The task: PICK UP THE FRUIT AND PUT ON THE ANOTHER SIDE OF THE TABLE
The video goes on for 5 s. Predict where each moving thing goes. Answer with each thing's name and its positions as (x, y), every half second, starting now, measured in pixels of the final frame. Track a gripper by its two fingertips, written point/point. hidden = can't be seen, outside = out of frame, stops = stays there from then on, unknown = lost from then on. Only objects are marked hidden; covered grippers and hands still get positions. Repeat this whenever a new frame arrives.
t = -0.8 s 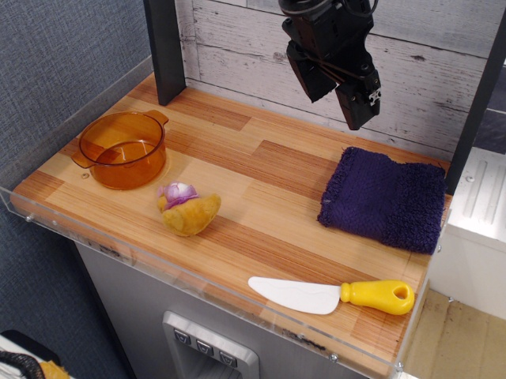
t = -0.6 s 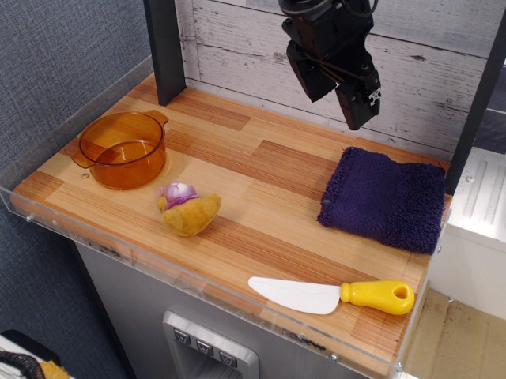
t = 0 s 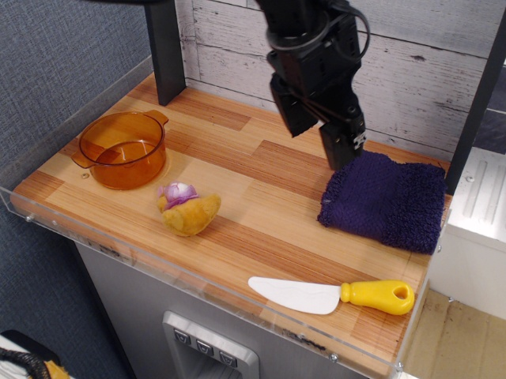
yellow and purple plush fruit: (187, 210) (187, 210) (187, 210) (187, 210) (187, 210) (187, 210) (187, 208) (187, 209) (203, 186) (225, 134) (258, 84)
black robot gripper: (296, 134)/(337, 168) (261, 163)/(310, 208) (168, 179)/(227, 219) (127, 199)/(183, 229) (133, 219)/(184, 242) (138, 233)/(186, 252) (148, 242)/(172, 251) (154, 248)/(164, 252) (165, 229)/(175, 233) (182, 182)/(193, 187) (214, 133)/(224, 137)

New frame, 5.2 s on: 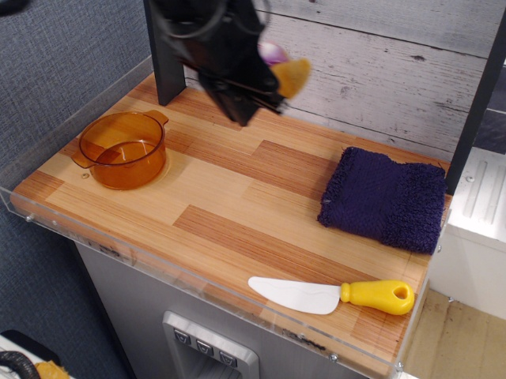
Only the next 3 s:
yellow and purple plush fruit: (277, 73) (351, 93) (385, 127) (388, 167) (388, 185) stops
black robot gripper: (235, 120)/(244, 125) (304, 133)/(313, 138) (337, 163)/(346, 168) (340, 199)/(350, 204) (334, 203)/(356, 218) (326, 166)/(360, 191) (317, 129)/(364, 163)

